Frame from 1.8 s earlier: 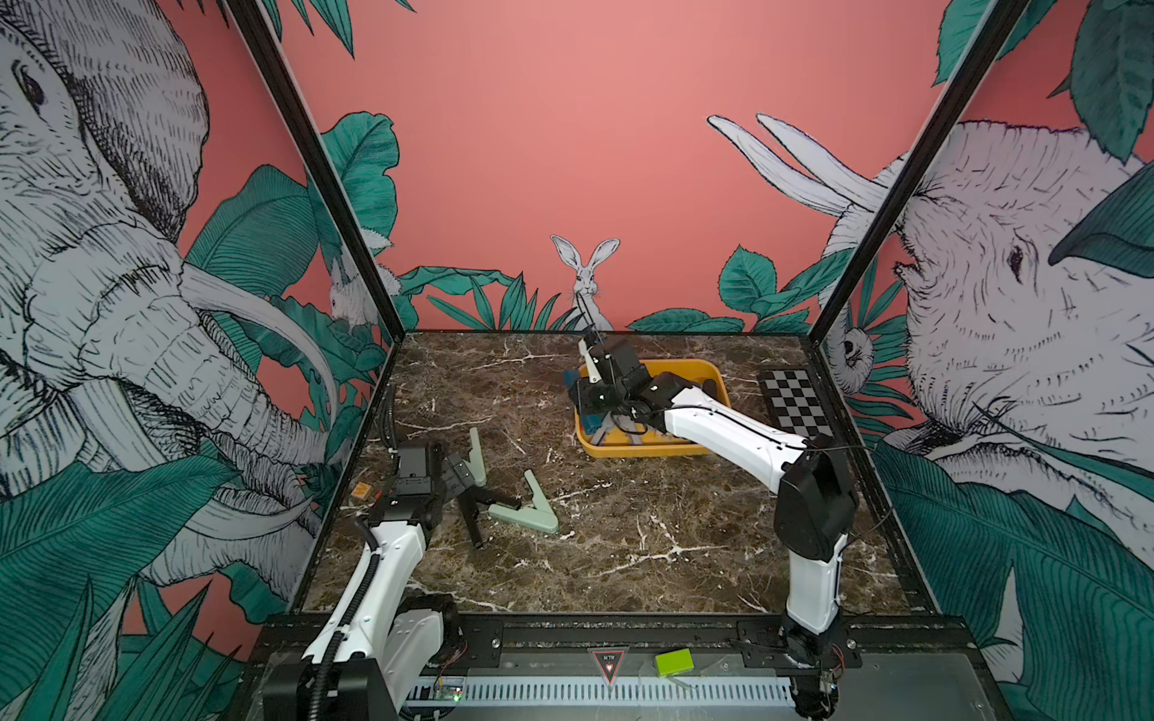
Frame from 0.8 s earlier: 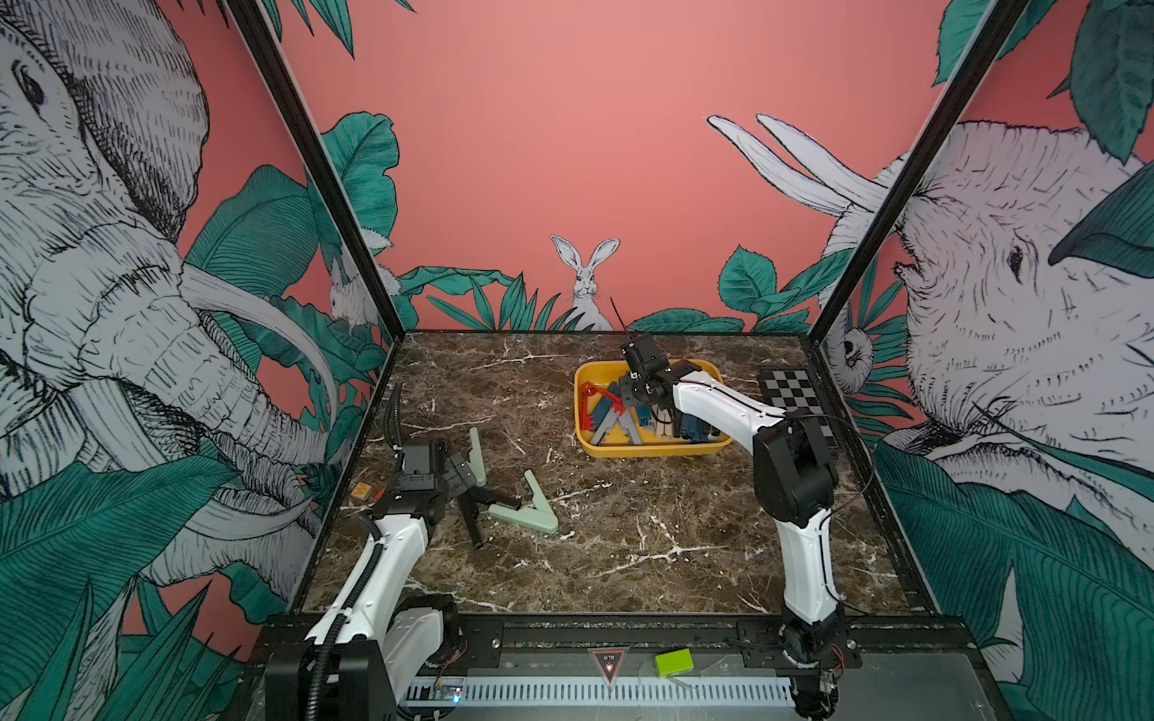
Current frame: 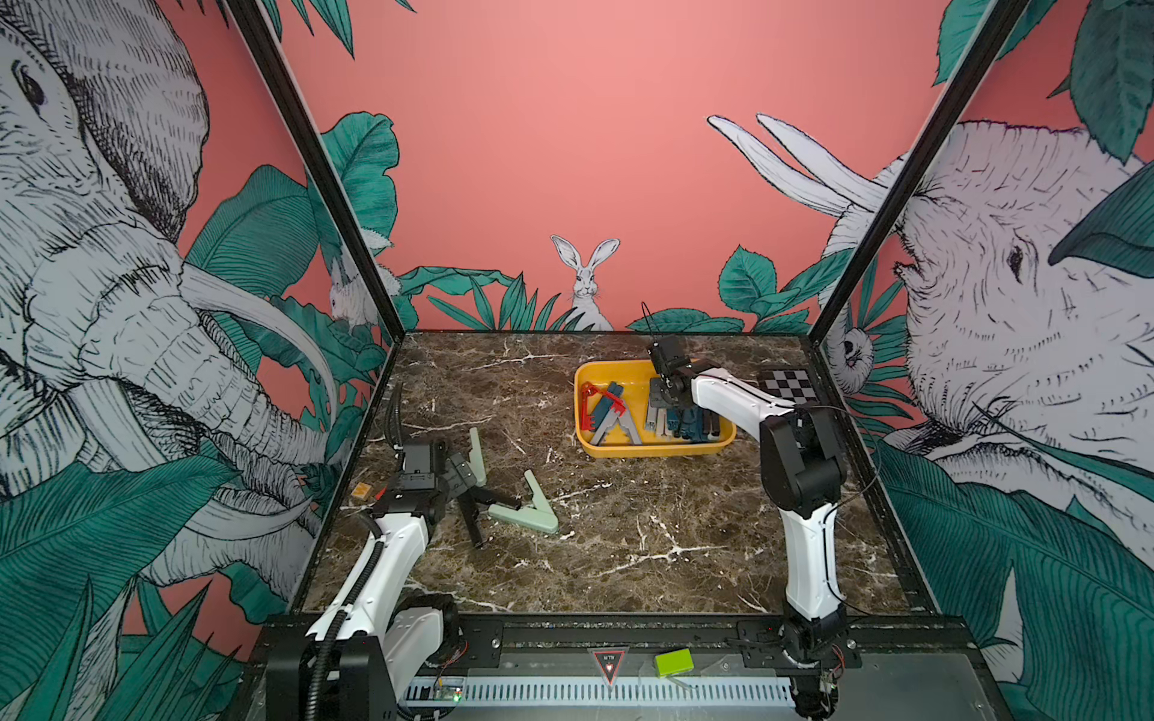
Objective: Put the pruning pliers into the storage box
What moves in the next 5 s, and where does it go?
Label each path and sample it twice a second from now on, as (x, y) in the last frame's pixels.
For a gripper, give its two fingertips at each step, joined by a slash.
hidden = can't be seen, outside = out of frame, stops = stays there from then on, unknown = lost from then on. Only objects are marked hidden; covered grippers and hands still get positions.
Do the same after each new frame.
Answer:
light green pruning pliers: (528, 508) (528, 508) (528, 508) (528, 508) (528, 508) (528, 508) (528, 508) (527, 512) (539, 519) (583, 520) (617, 516)
robot's right gripper: (664, 396)/(672, 396) (670, 400)/(678, 400) (674, 402)/(683, 402) (666, 403)/(687, 403) (665, 385)/(690, 385) (578, 433)/(601, 425) (533, 484)/(553, 473) (530, 500)/(550, 488) (541, 504)/(553, 496) (597, 504)/(607, 498) (615, 497)/(639, 486)

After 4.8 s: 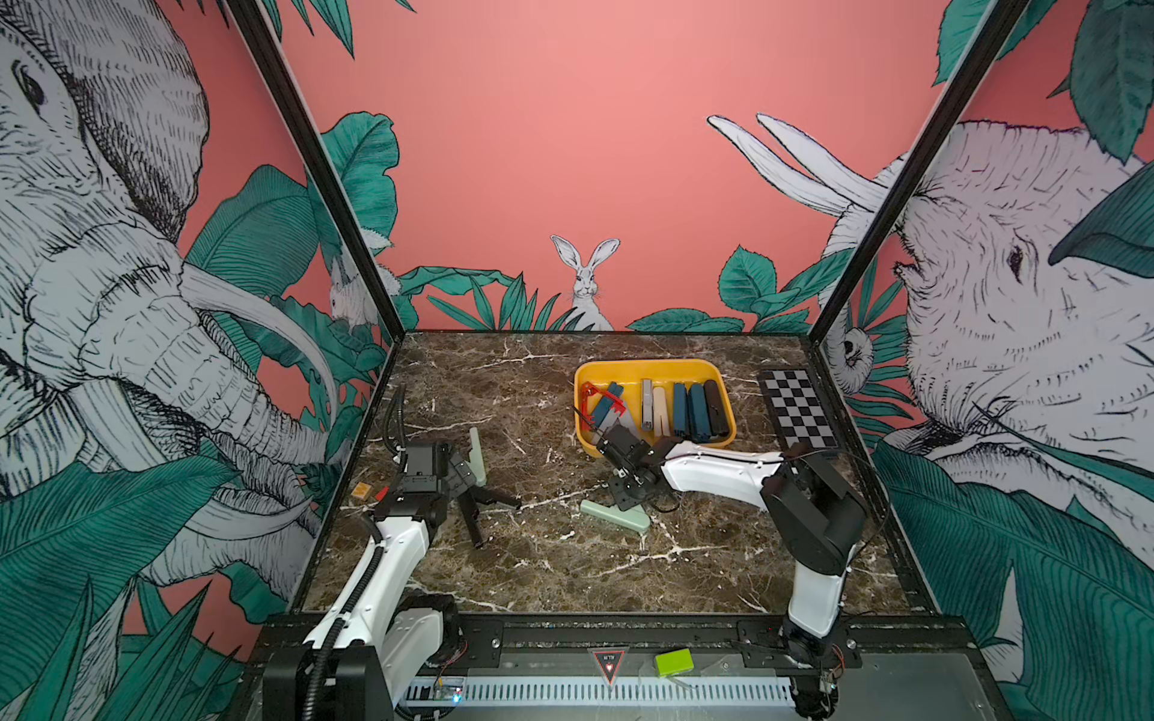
light green pruning pliers: (617, 516) (617, 516) (617, 516) (621, 511) (629, 475) (655, 418) (661, 412) stops
robot's left gripper: (418, 498)/(457, 468) (418, 497)/(457, 468) (419, 500)/(458, 470) (420, 501)/(459, 472) (421, 501)/(460, 472) (421, 503)/(460, 474) (421, 503)/(460, 474) (421, 503)/(460, 474) (419, 502)/(458, 473) (421, 505)/(460, 475) (455, 513)/(495, 486)
robot's right gripper: (618, 498)/(634, 490) (611, 492)/(643, 478) (602, 529)/(633, 504) (615, 508)/(620, 502) (613, 482)/(622, 476) (647, 404)/(657, 404) (656, 401)/(666, 401) (659, 406)/(670, 406) (655, 405)/(674, 405) (649, 383)/(672, 383) (641, 396)/(666, 394)

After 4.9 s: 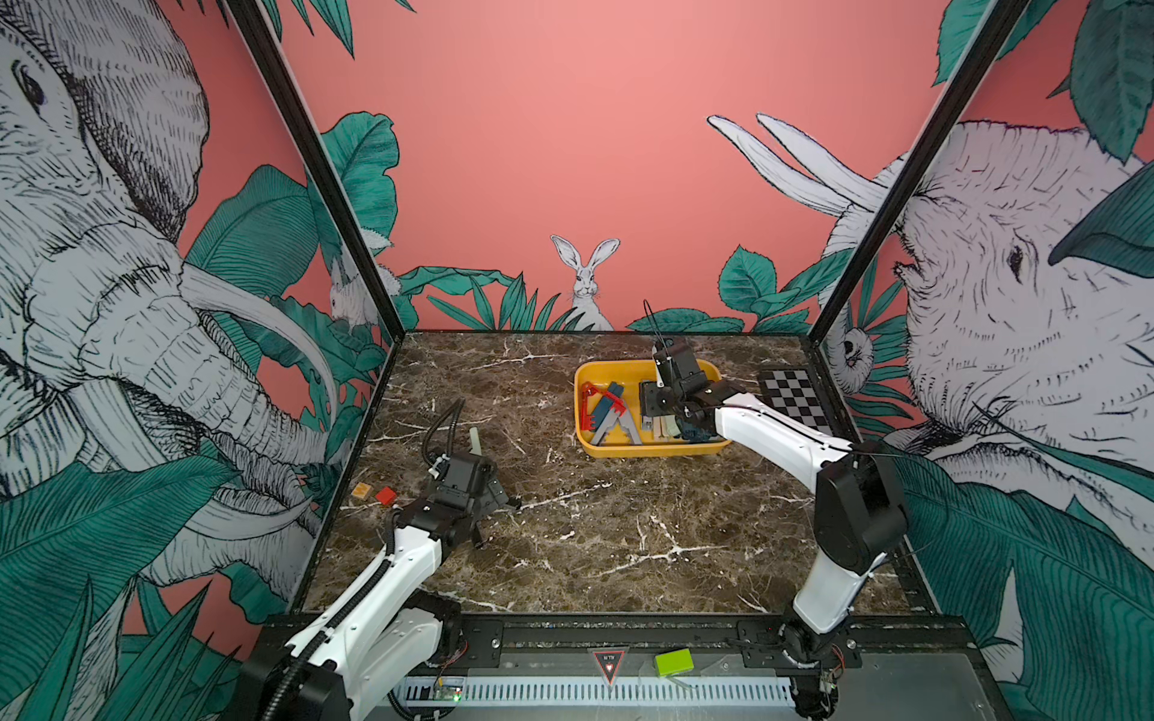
black pruning pliers: (481, 508) (483, 508) (496, 503) (512, 501) (530, 449) (604, 393) (639, 399) (650, 407) (655, 407) stops
robot's left gripper: (452, 511)/(492, 485) (466, 521)/(503, 493) (482, 507)/(505, 489) (509, 500)/(520, 491) (523, 434)/(536, 429) (598, 372)/(611, 372) (650, 401)/(662, 402) (650, 400)/(662, 398) (653, 406)/(666, 403) (653, 402)/(673, 397) (649, 392)/(674, 387)
robot's right gripper: (640, 396)/(664, 393) (656, 405)/(683, 402) (666, 407)/(694, 404) (681, 410)/(711, 409) (719, 414)/(752, 416) (740, 424)/(772, 432) (746, 424)/(778, 432) stops

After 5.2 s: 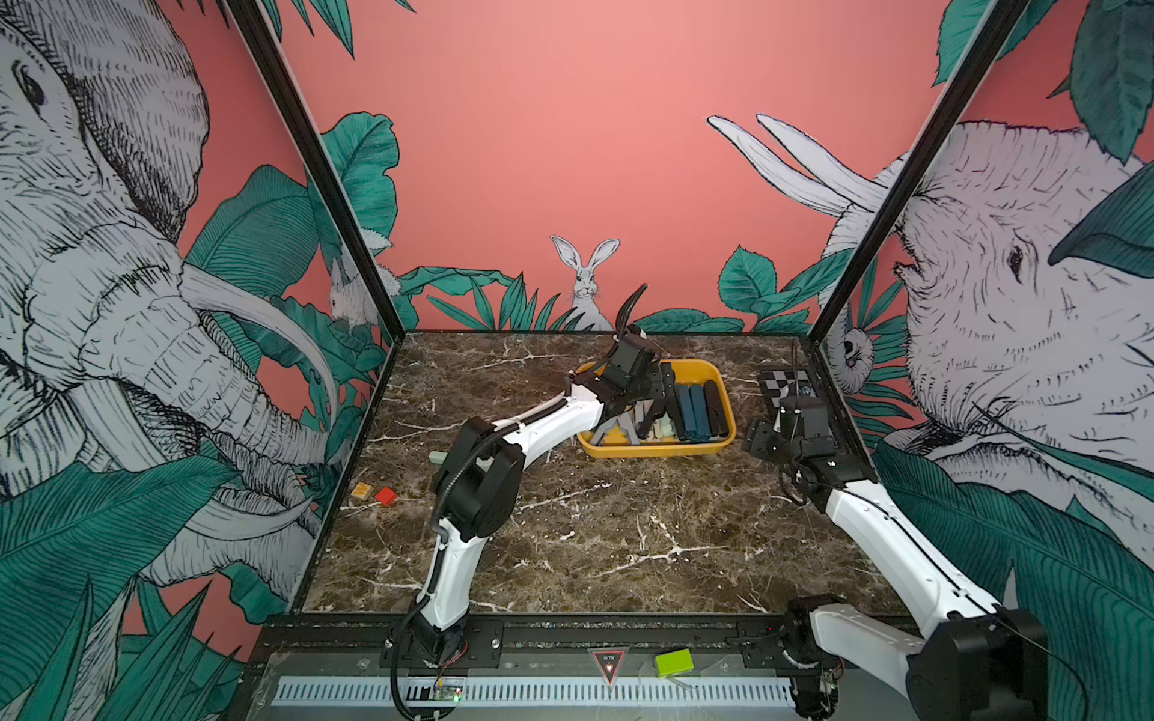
light green pruning pliers: (463, 452) hidden (463, 452) (463, 452) (465, 452) (469, 448) (484, 431) (545, 390) (626, 376) (630, 401) (632, 405)
robot's left gripper: (641, 379)/(674, 374) (560, 377)/(600, 369) (464, 443)/(504, 423) (460, 476)/(489, 444) (460, 472)/(485, 439) (455, 465)/(473, 443) (480, 437)/(488, 427) (547, 368)/(557, 363) (640, 375)/(650, 374) (632, 392)/(643, 390) (630, 399)/(643, 397)

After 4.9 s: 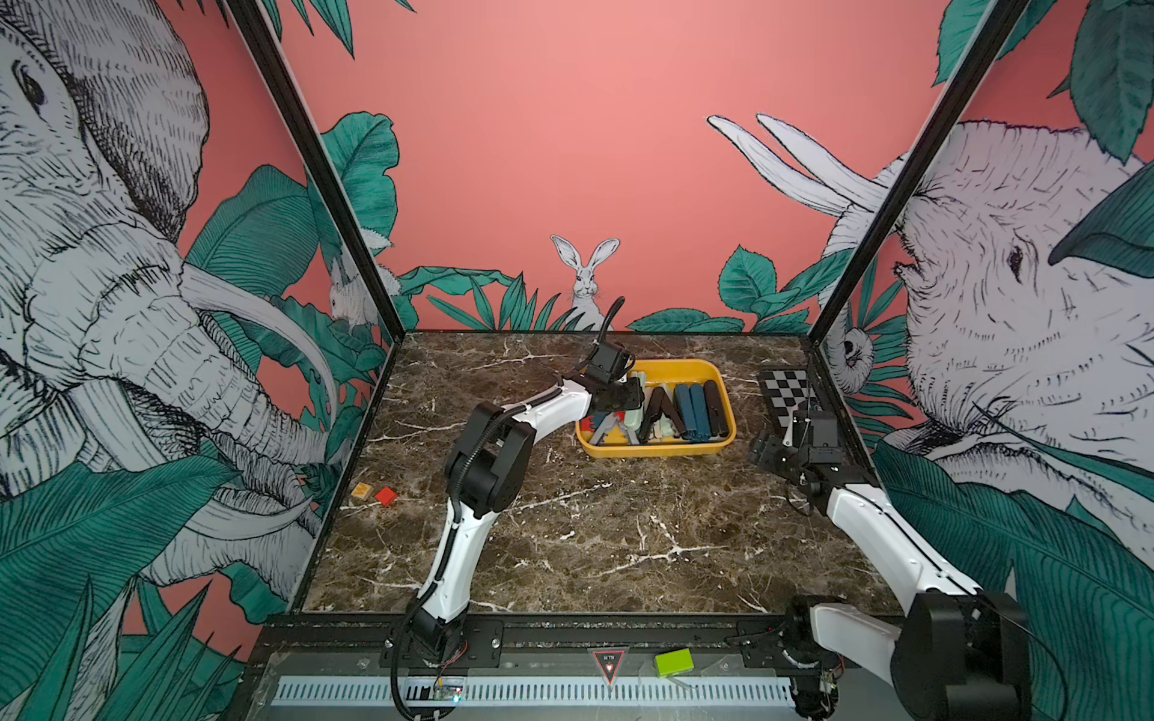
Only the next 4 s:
robot's left gripper: (632, 398)/(643, 396) (625, 396)/(647, 393) (626, 396)/(645, 394) (612, 390)/(643, 388) (551, 376)/(594, 385) (427, 437)/(472, 437) (417, 428)/(460, 425) (431, 429)/(475, 427) (442, 429)/(484, 429)
robot's right gripper: (751, 443)/(784, 456) (759, 441)/(794, 454) (761, 441)/(797, 454) (763, 442)/(800, 453) (759, 444)/(799, 449) (746, 433)/(787, 435) stops

